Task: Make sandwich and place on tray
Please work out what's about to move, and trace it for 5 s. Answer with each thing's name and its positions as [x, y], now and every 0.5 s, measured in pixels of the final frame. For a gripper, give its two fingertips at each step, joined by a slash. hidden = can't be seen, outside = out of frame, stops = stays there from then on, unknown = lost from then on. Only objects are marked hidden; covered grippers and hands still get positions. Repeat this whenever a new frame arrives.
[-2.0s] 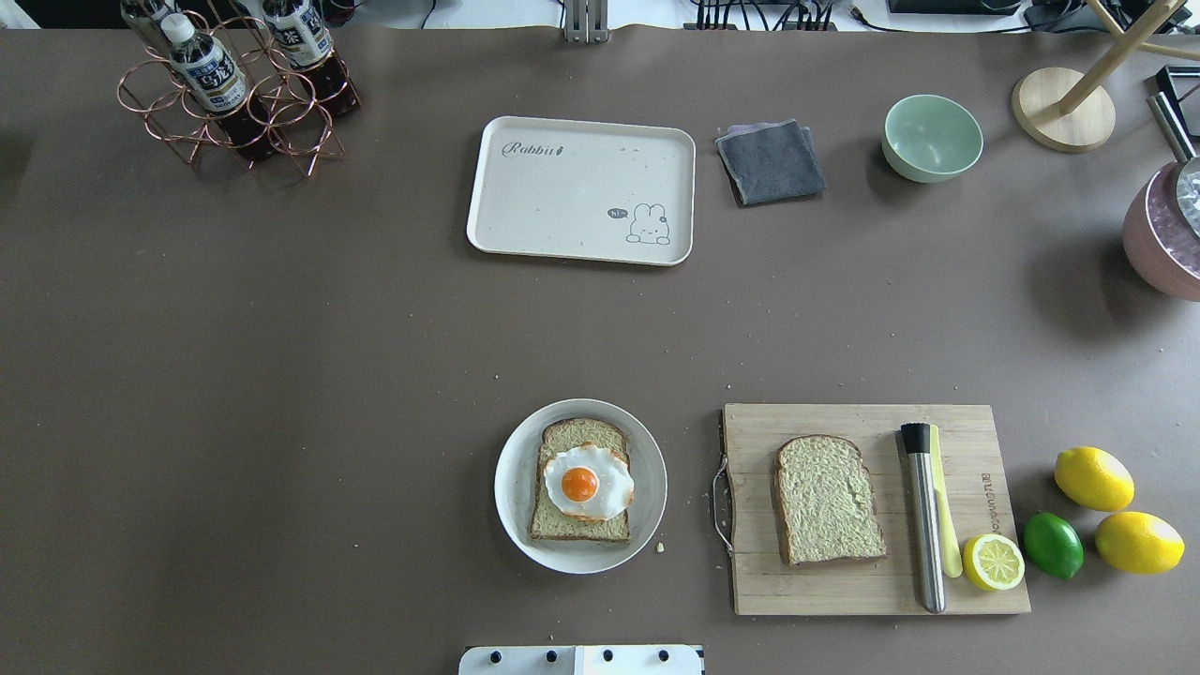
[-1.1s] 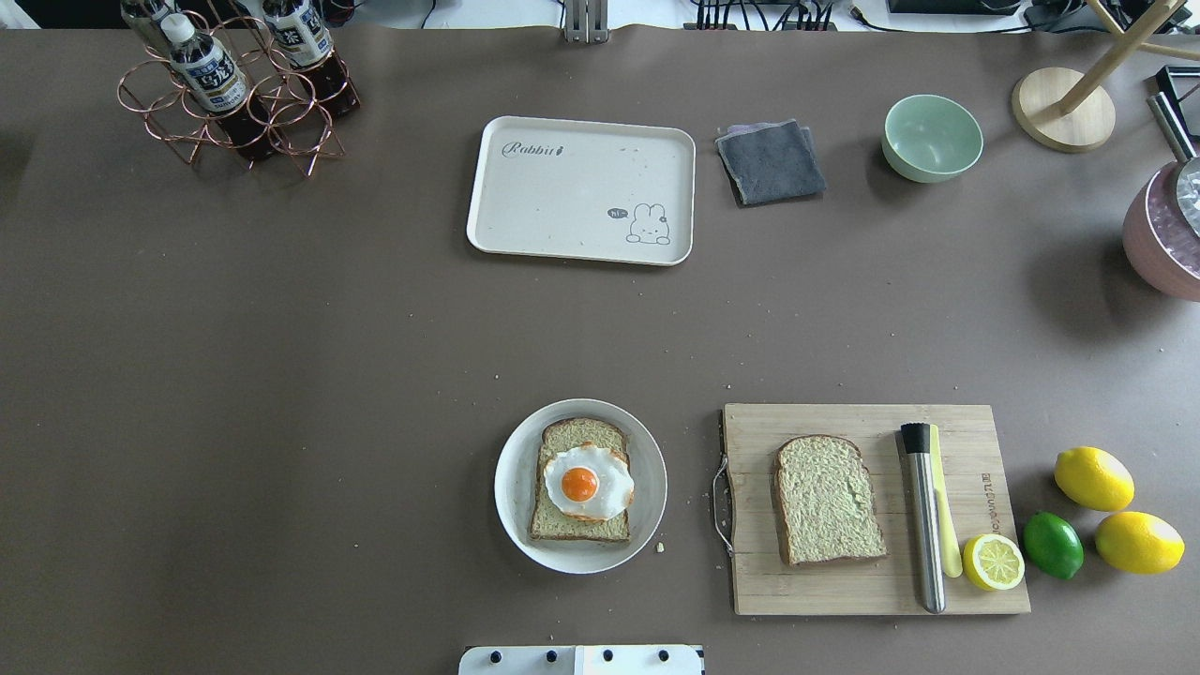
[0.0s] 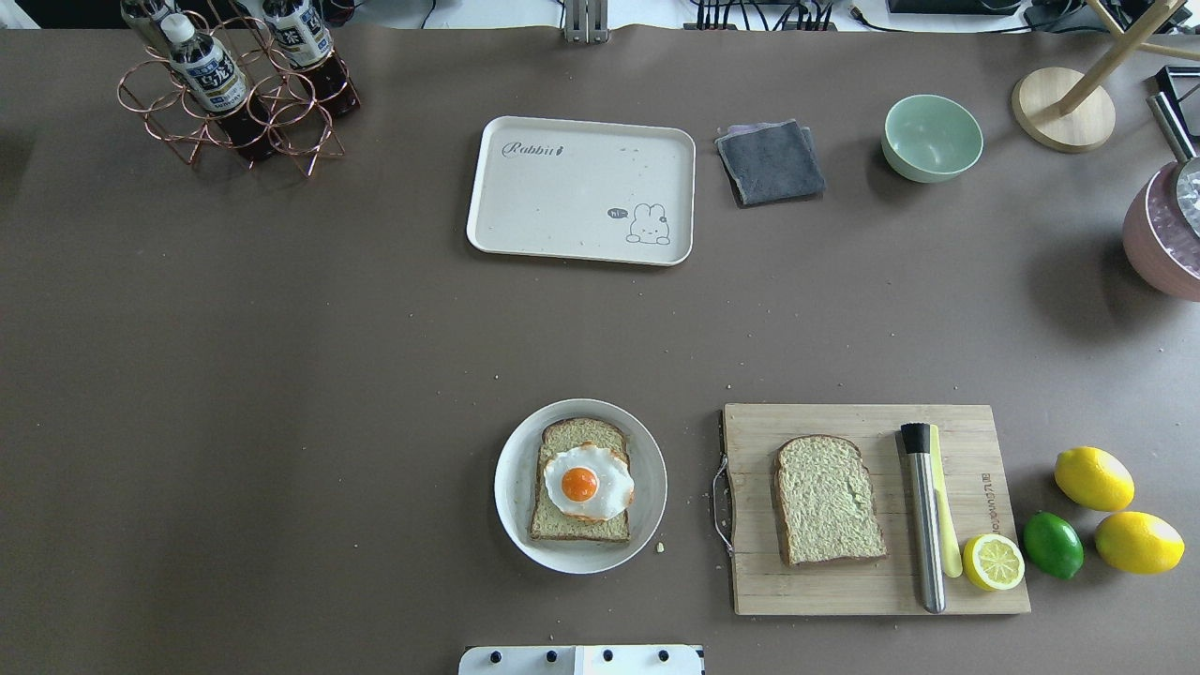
robot's left gripper: outside outside outside outside outside outside outside outside outside [36, 270]/[99, 243] [129, 299]/[191, 270]
robot's right gripper: outside outside outside outside outside outside outside outside [1154, 227]/outside [1034, 263]/[1100, 265] [915, 329]/[983, 333]

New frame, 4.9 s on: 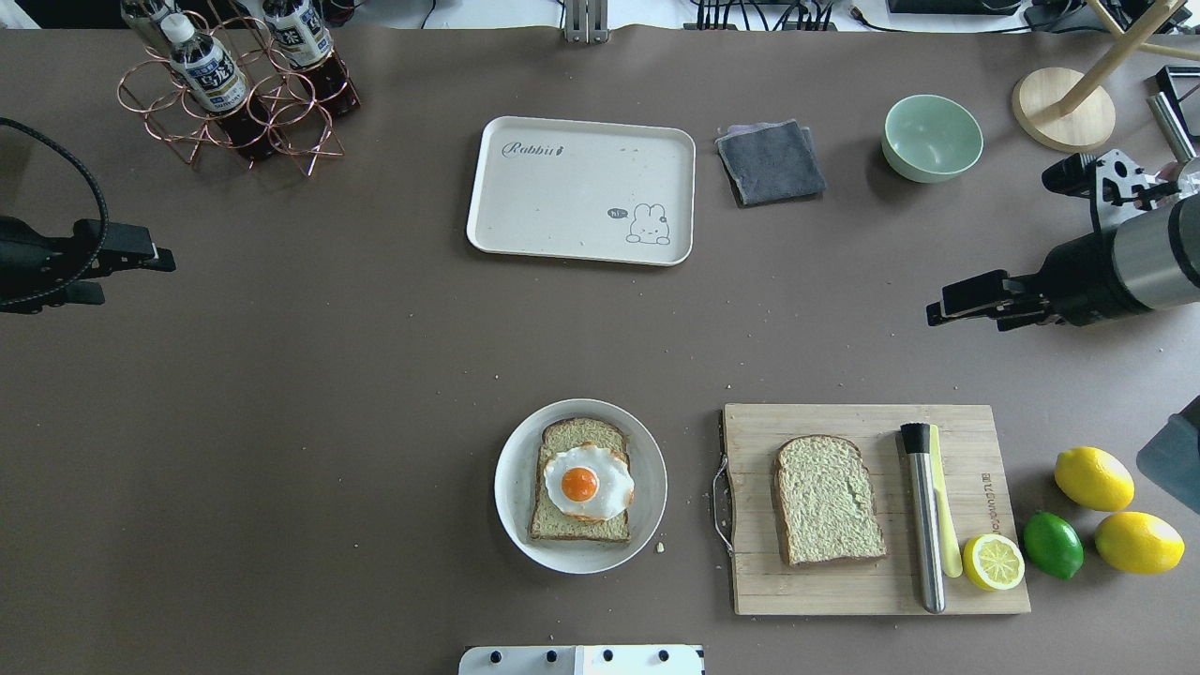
plain bread slice: [827, 501] [827, 501] [827, 501] [827, 501] [827, 501] [827, 501] [827, 500] [829, 494] [800, 471] [695, 461] [586, 476]
robot's left gripper: [123, 296]/[185, 268] [136, 302]/[197, 273] [139, 298]/[201, 269] [141, 295]/[202, 266] [141, 291]/[203, 262] [144, 289]/[206, 260] [145, 288]/[207, 259] [143, 290]/[205, 261] stops
robot's right gripper: [934, 317]/[1001, 321] [840, 397]/[908, 396] [830, 436]/[891, 432] [839, 455]/[873, 452] [850, 469]/[886, 466] [851, 487]/[888, 482] [853, 491]/[887, 487] [861, 479]/[868, 478] [853, 463]/[860, 463] [720, 440]/[724, 440] [629, 466]/[633, 466]

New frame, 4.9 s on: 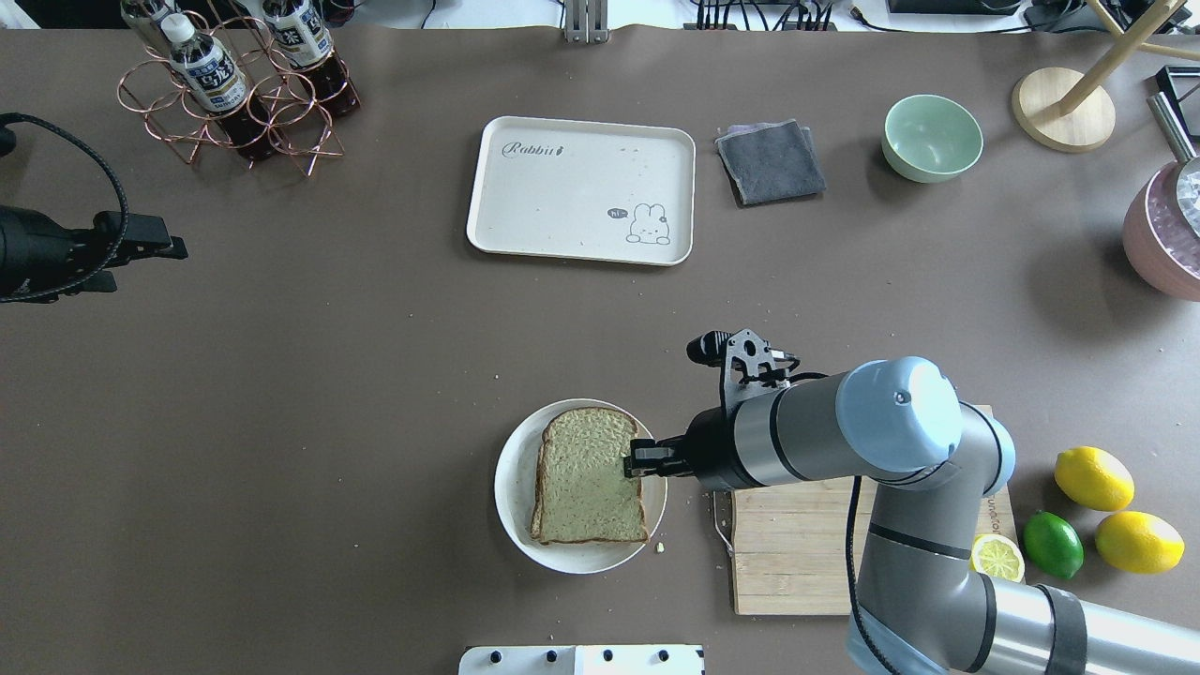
robot's left gripper: [136, 285]/[198, 256] [136, 286]/[199, 257] [136, 286]/[199, 256] [140, 285]/[202, 256] [217, 309]/[276, 280] [345, 371]/[401, 344] [408, 408]/[442, 395] [453, 449]/[490, 436] [483, 471]/[515, 461] [494, 468]/[520, 460] [503, 468]/[522, 463]
robot's right gripper: [636, 463]/[641, 464] [615, 463]/[619, 463] [604, 457]/[633, 457] [604, 415]/[668, 421] [656, 349]/[725, 364] [768, 279]/[835, 303] [822, 277]/[888, 301] stops

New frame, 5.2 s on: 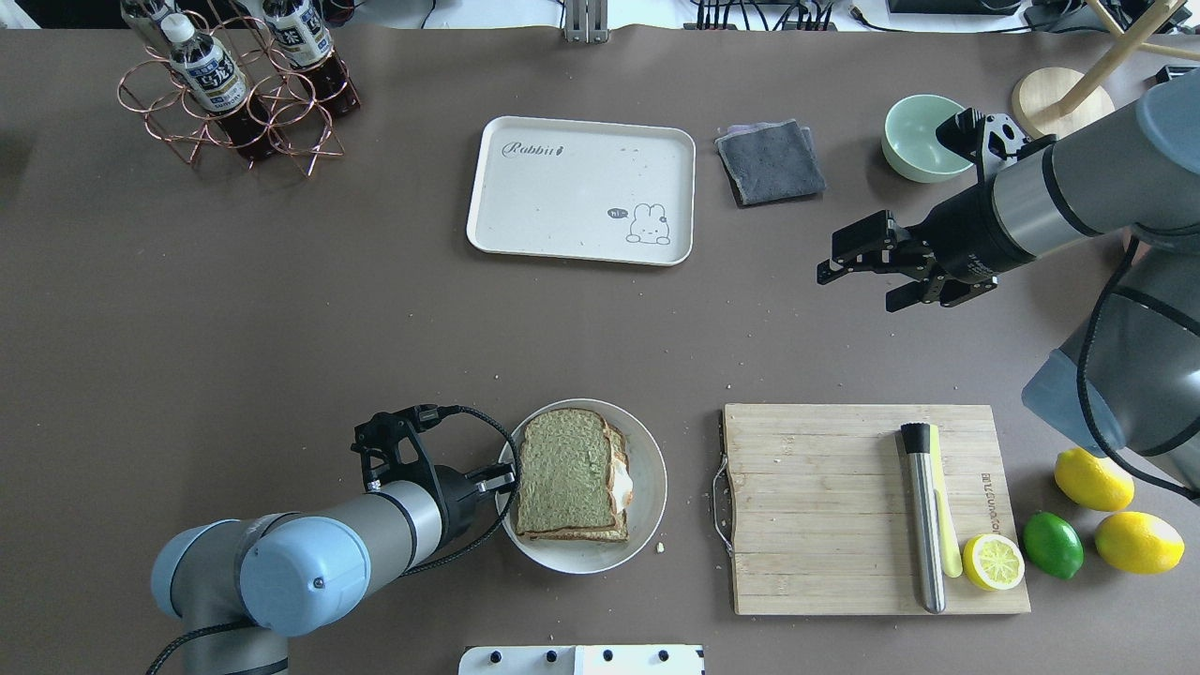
plain bread slice: [566, 471] [568, 465] [572, 392] [577, 319] [579, 255] [579, 212] [579, 170] stops
round white plate: [581, 486] [583, 480] [580, 409] [577, 338] [576, 275] [578, 231] [579, 187] stops
bread slice with egg topping: [581, 482] [583, 476] [582, 407] [580, 337] [580, 275] [580, 230] [581, 185] stops
robot's left gripper: [506, 469]/[525, 463] [515, 466]/[517, 465] [524, 455]/[526, 455] [501, 392]/[503, 391] [505, 274]/[507, 273] [521, 220]/[523, 218] [527, 214]/[528, 213] [528, 215]/[533, 211] [511, 215]/[531, 198] [477, 243]/[513, 212] [409, 267]/[469, 227]
robot's right gripper: [822, 277]/[888, 301] [824, 276]/[890, 300] [825, 276]/[891, 300] [826, 276]/[891, 300] [825, 277]/[891, 300] [816, 283]/[882, 305] [809, 288]/[875, 309] [813, 288]/[880, 310] [811, 286]/[877, 309] [811, 285]/[877, 308] [849, 265]/[917, 283]

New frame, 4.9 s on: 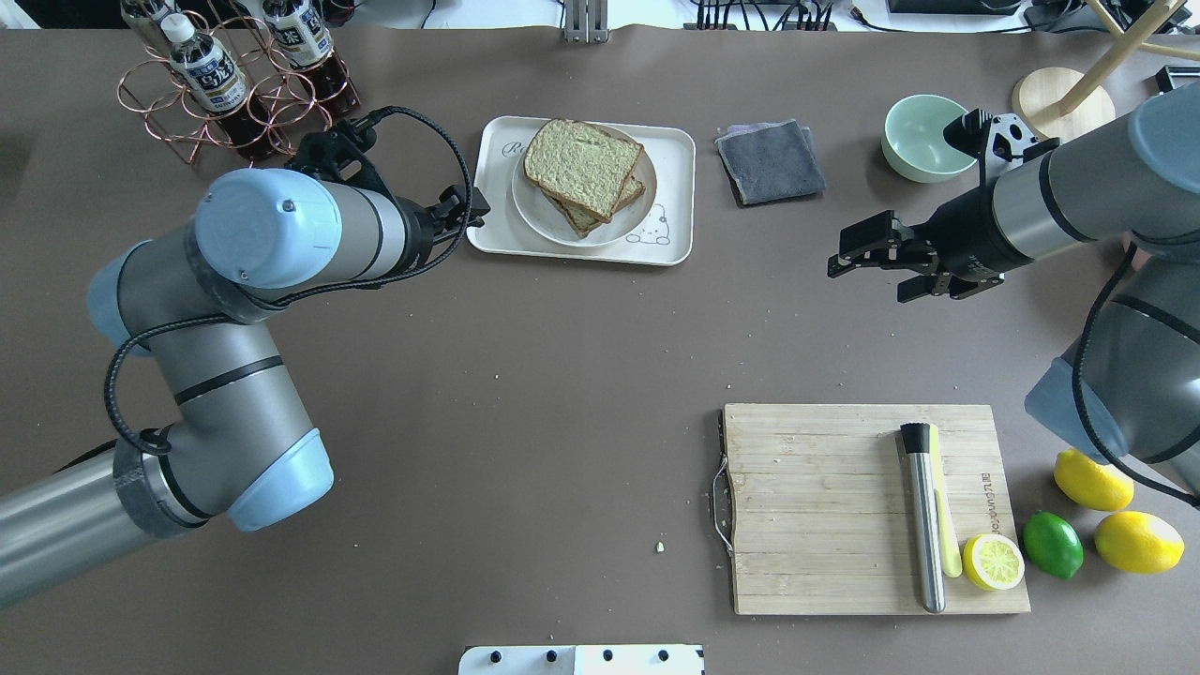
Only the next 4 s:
robot's left gripper: [420, 264]/[478, 223] [319, 274]/[392, 250] [111, 194]/[205, 194] outside outside outside outside outside outside
robot's right gripper: [839, 268]/[906, 289] [951, 238]/[1027, 241] [1118, 235]/outside outside outside outside outside outside outside

